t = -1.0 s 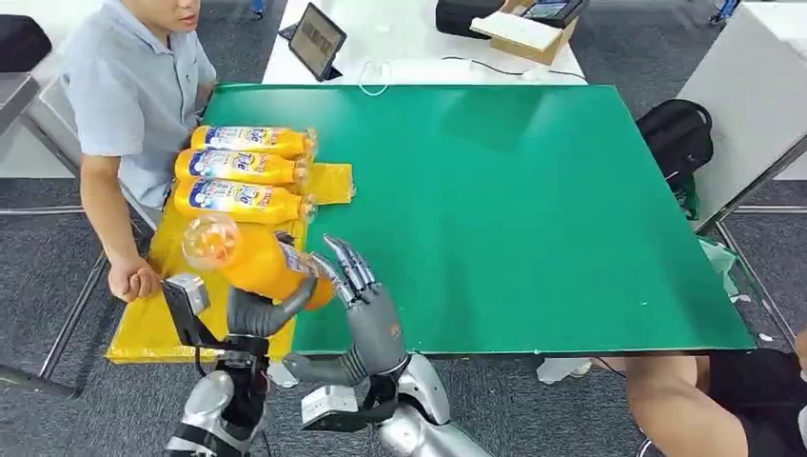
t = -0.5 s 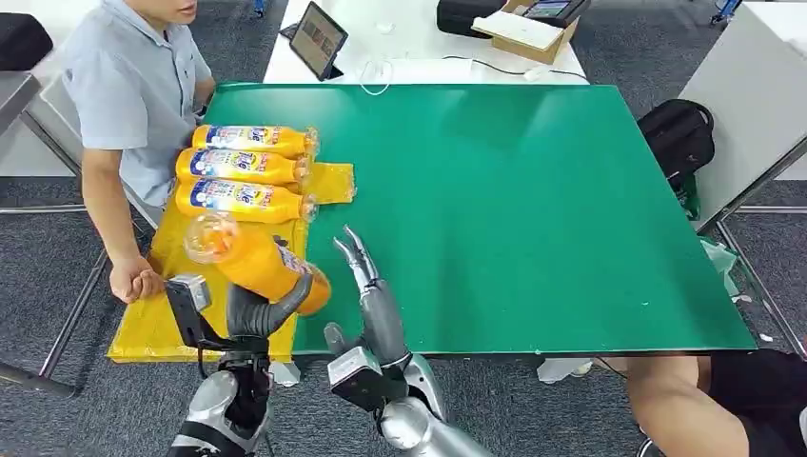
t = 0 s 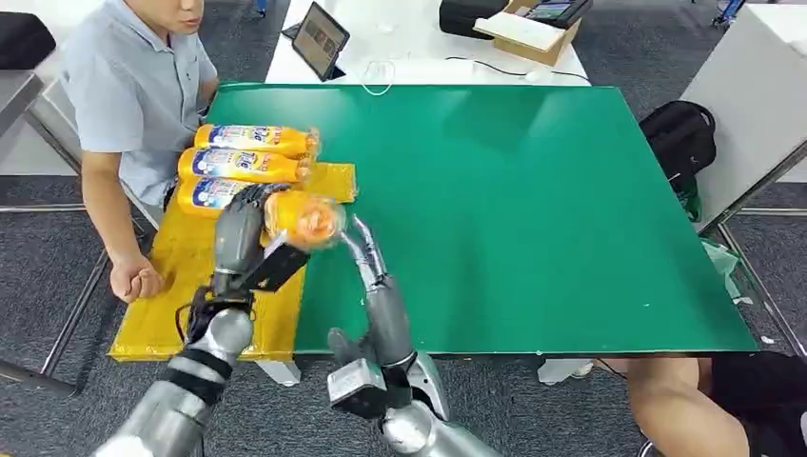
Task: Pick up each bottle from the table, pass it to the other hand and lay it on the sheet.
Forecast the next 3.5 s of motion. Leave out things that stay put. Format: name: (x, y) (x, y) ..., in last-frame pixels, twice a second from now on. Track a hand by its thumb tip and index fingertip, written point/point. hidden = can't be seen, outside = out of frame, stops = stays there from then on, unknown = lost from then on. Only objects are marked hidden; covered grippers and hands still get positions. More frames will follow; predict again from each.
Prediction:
orange detergent bottle: (289, 217) (262, 217) (260, 256) (264, 265) stops
left robot hand: (290, 246)/(288, 187) (274, 241)/(255, 201) (281, 274)/(264, 232) (289, 279)/(280, 234) (291, 262)/(273, 207) (271, 230)/(190, 164) (269, 295)/(185, 240) (269, 313)/(203, 264)
right robot hand: (334, 332)/(342, 234) (320, 353)/(319, 242) (319, 356)/(315, 248) (323, 354)/(317, 247) (323, 349)/(325, 241) (340, 344)/(381, 229) (461, 318)/(504, 245) (456, 318)/(516, 278)
human hand: (160, 278)/(150, 293) (154, 278)/(144, 294) (154, 278)/(144, 296) (148, 273)/(137, 293) (156, 208)/(148, 226) (269, 47)/(275, 53) (334, 55)/(341, 51) (340, 58)/(348, 53)

